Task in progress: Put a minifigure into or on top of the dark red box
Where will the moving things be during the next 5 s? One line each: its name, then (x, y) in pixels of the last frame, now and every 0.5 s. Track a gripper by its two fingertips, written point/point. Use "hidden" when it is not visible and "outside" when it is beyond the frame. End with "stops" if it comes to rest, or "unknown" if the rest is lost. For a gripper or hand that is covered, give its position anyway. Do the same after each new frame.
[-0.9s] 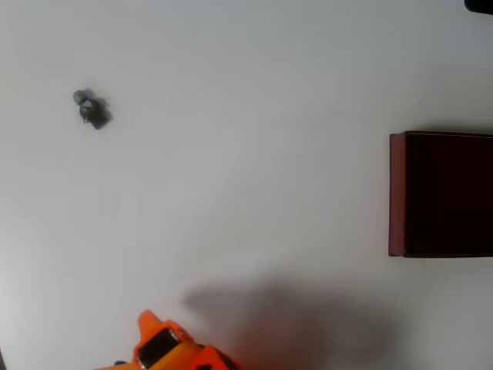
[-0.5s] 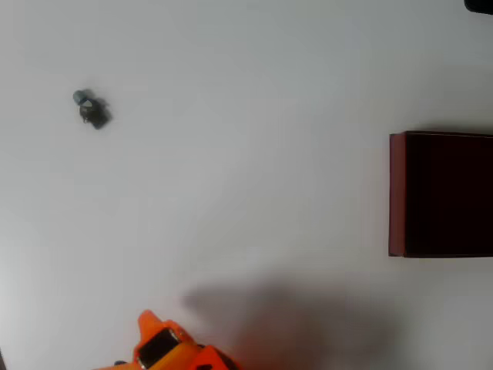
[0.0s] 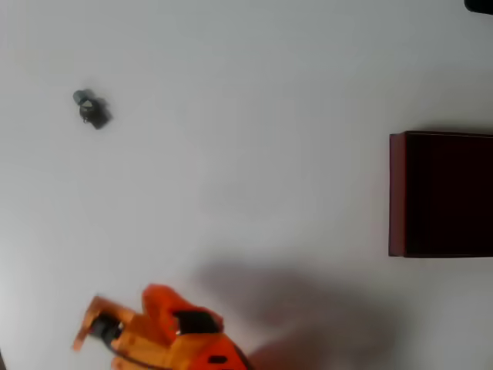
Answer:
gripper: (150, 290)/(150, 290) (122, 268)/(156, 253) (92, 209)/(130, 192) (89, 169)/(121, 147) (101, 156)/(133, 134) (95, 141)/(124, 118) (87, 141)/(115, 118) (86, 134)/(113, 111) (88, 135)/(114, 112) (90, 137)/(111, 119) (87, 136)/(95, 130)

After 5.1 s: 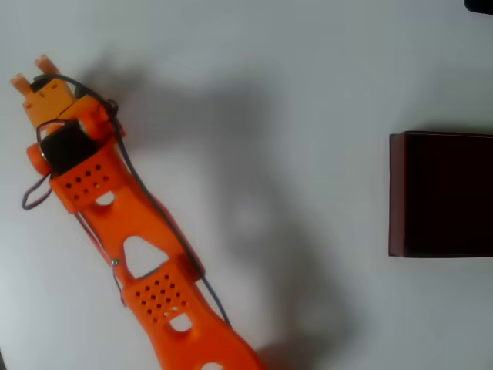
dark grey minifigure: (90, 109) (88, 109) hidden hidden hidden hidden hidden hidden (446, 197) hidden hidden
gripper: (87, 136)/(95, 130) (76, 141)/(107, 129) (74, 126)/(106, 118) (77, 120)/(108, 114) (76, 119)/(86, 117) (83, 118)/(90, 115) (271, 137)/(278, 130) (435, 215)/(442, 211) (453, 221)/(471, 211) (345, 238)/(345, 238) (164, 285)/(163, 284)

